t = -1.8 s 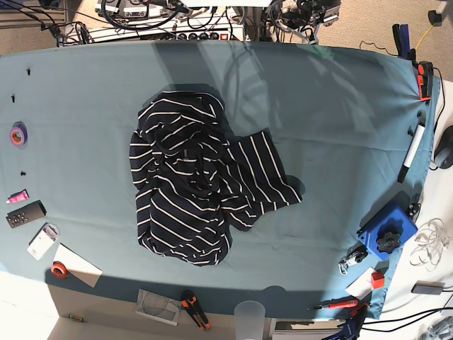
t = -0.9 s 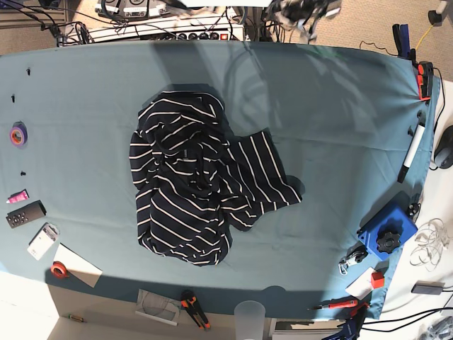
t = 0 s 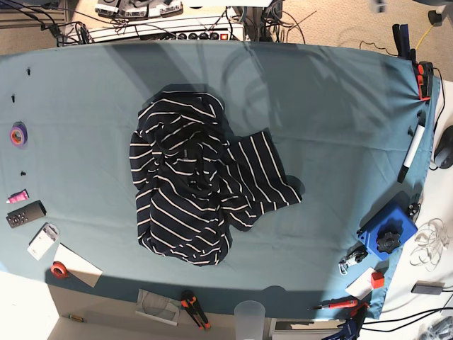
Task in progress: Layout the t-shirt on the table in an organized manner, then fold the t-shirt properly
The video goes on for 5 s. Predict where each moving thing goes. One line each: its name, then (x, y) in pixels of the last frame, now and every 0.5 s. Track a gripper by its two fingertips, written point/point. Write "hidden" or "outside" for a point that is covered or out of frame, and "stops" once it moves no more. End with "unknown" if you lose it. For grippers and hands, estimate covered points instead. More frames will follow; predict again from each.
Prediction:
navy white-striped t-shirt: (200, 181) (200, 181) (200, 181) (200, 181) (200, 181) (200, 181) (200, 181) (192, 191) (175, 192) (164, 191) (162, 191)
robot's left gripper: outside outside (381, 16)/(381, 16) (368, 64)/(367, 64) (378, 75)/(358, 66) (378, 77)/(358, 68) (378, 78)/(358, 69) (379, 87)/(359, 78) (349, 82)/(330, 71) (284, 95)/(266, 80) (261, 127)/(243, 113)
robot's right gripper: outside outside (119, 42)/(119, 42) (105, 79)/(105, 79) (132, 77)/(117, 90) (173, 95)/(163, 110) (175, 108)/(170, 114) (140, 165)/(139, 166) (86, 179)/(85, 179) (88, 156)/(80, 156) (63, 173)/(51, 171)

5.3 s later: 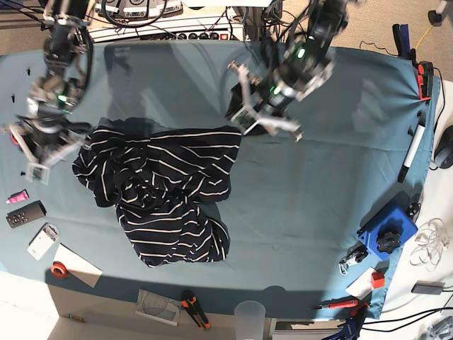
navy white-striped t-shirt: (161, 191) (161, 191) (161, 191) (161, 191) (161, 191) (161, 191) (163, 189) (178, 185) (238, 174) (250, 176) (250, 176)
robot's left gripper: (246, 140)/(232, 125) (240, 150)/(226, 137) (216, 146)/(215, 146) (242, 169)/(241, 168) (235, 161)/(217, 148) (234, 157)/(218, 146) (226, 152)/(224, 151) (277, 180)/(275, 180) (404, 199)/(402, 198) (408, 203)/(390, 202) (340, 160)/(321, 151)
robot's right gripper: (52, 156)/(41, 154) (46, 121)/(36, 119) (39, 108)/(28, 106) (38, 106)/(27, 104) (41, 106)/(30, 104) (42, 102)/(31, 100) (42, 102)/(31, 100) (47, 105)/(36, 103) (50, 108)/(39, 106) stops

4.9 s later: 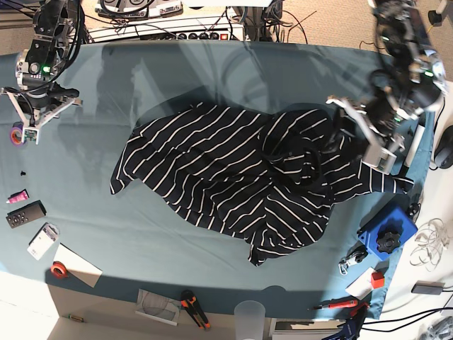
navy white-striped t-shirt: (250, 176) (250, 176) (250, 176) (250, 177) (250, 177) (248, 176) (215, 160) stops
robot's left gripper: (343, 162)/(325, 152) (301, 158)/(285, 143) (311, 164)/(296, 150) (318, 178)/(316, 176) (286, 209)/(284, 208) (234, 191)/(232, 189) (104, 184)/(103, 181) (97, 183)/(92, 163) (121, 225)/(108, 202) (136, 185)/(132, 161) (207, 241)/(190, 224)
robot's right gripper: (51, 109)/(40, 107) (53, 109)/(42, 107) (53, 109)/(42, 107) (53, 109)/(42, 107) (58, 113)/(47, 112) (125, 156)/(114, 159) (28, 125)/(20, 120) (27, 118)/(19, 114) (89, 134)/(80, 136) (113, 133)/(103, 136) (123, 133)/(113, 136)

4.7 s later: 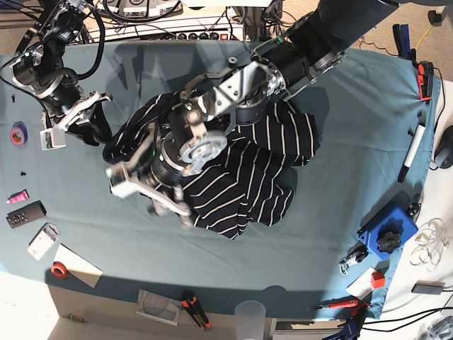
navy white-striped t-shirt: (214, 157) (214, 157) (214, 157) (214, 157) (214, 157) (214, 157) (214, 157) (214, 157) (199, 158) (174, 156) (163, 154)
robot's left gripper: (154, 216)/(145, 194) (250, 244)/(229, 231) (344, 210)/(323, 202) (366, 178)/(345, 172) (359, 171)/(338, 165) (347, 170)/(326, 163) (346, 169)/(325, 162) (341, 170)/(320, 163) (341, 171)/(320, 163) (296, 140)/(278, 127) (277, 138)/(261, 124)
robot's right gripper: (113, 133)/(103, 136) (146, 127)/(136, 132) (154, 126)/(152, 127) (103, 171)/(103, 171) (89, 145)/(84, 145) (126, 126)/(112, 131) (164, 126)/(147, 134) (158, 130)/(157, 130) (119, 181)/(118, 181) (52, 156)/(51, 156) (40, 149)/(39, 149)

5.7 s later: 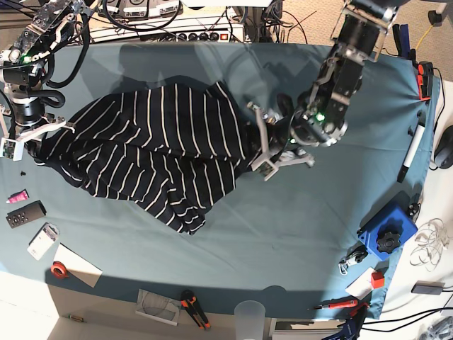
navy white-striped t-shirt: (155, 152) (190, 169) (202, 182) (215, 195) (228, 208) stops
robot's left gripper: (259, 150)/(251, 144) (311, 214)/(308, 213) (379, 247)/(376, 246) (344, 243)/(340, 241) (374, 258)/(355, 255) (352, 203)/(334, 196) (313, 175)/(295, 166) (288, 180)/(272, 170) (283, 203)/(282, 202) (191, 171)/(190, 170) (156, 218)/(154, 217)
robot's right gripper: (43, 148)/(42, 148) (56, 159)/(55, 159) (93, 220)/(92, 220) (110, 202)/(108, 202) (97, 240)/(87, 238) (158, 212)/(148, 217) (165, 195)/(154, 199) (140, 169)/(129, 171) (123, 165)/(114, 165) (139, 184)/(134, 187) (117, 176)/(111, 177)

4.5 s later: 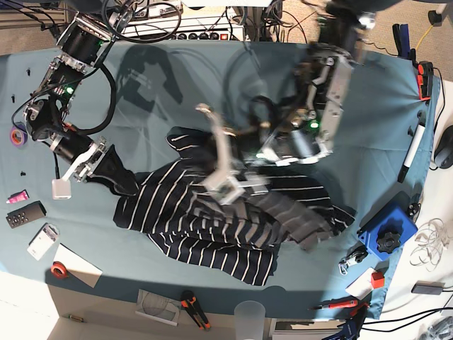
navy white-striped t-shirt: (226, 208) (225, 208) (222, 200) (222, 200) (223, 201) (221, 201) (215, 199) (210, 197) (206, 195) stops
robot's left gripper: (191, 171)/(190, 170) (156, 218)/(154, 217) (205, 218)/(190, 203) (251, 203)/(235, 190) (289, 188)/(272, 180) (289, 176)/(271, 168) (311, 171)/(293, 163) (343, 161)/(326, 154) (351, 159)/(335, 155) (345, 164)/(326, 156) (345, 154)/(326, 148)
robot's right gripper: (139, 184)/(134, 187) (117, 176)/(111, 177) (116, 173)/(110, 174) (170, 125)/(161, 128) (201, 123)/(195, 127) (162, 178)/(160, 179) (80, 179)/(78, 180) (78, 175)/(76, 175) (77, 172)/(76, 172) (80, 164)/(78, 164) (80, 164)/(78, 164)

